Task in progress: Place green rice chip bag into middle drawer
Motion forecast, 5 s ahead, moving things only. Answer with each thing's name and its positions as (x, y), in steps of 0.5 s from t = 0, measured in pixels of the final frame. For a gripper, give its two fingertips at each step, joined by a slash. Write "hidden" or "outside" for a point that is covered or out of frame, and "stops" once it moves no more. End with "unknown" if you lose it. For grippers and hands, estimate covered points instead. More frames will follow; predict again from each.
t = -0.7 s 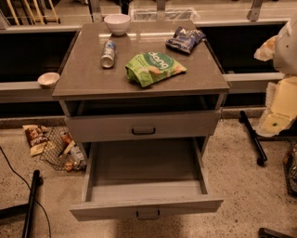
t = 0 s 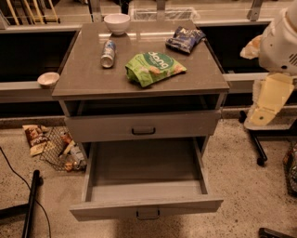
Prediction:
green rice chip bag: (154, 69) (154, 69) (154, 69) (154, 69) (154, 69) (154, 69) (154, 69) (154, 69) (152, 67) (150, 66) (152, 63)
robot gripper: (249, 126)/(241, 55) (223, 103)/(211, 42) (201, 90)/(189, 36) (187, 84)/(176, 34) (182, 84)/(172, 34) (174, 83)/(162, 36) (166, 83)/(155, 37) (160, 83)/(150, 38) (154, 79)/(145, 45) (147, 74)/(142, 54) (149, 66)/(146, 51)

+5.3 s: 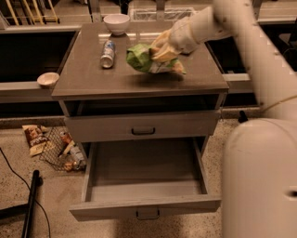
green rice chip bag: (155, 60) (166, 58) (171, 58) (171, 64) (170, 76) (161, 102) (156, 120) (159, 137) (165, 157) (167, 161) (169, 166)
robot gripper: (153, 59)/(151, 47) (166, 57)/(166, 45) (170, 56)/(171, 44) (171, 64)/(172, 51) (171, 75)/(172, 62) (163, 101)/(163, 89) (157, 118)/(158, 106) (160, 135)/(160, 124) (167, 153)/(167, 144) (168, 157)/(169, 149) (170, 162)/(171, 154)

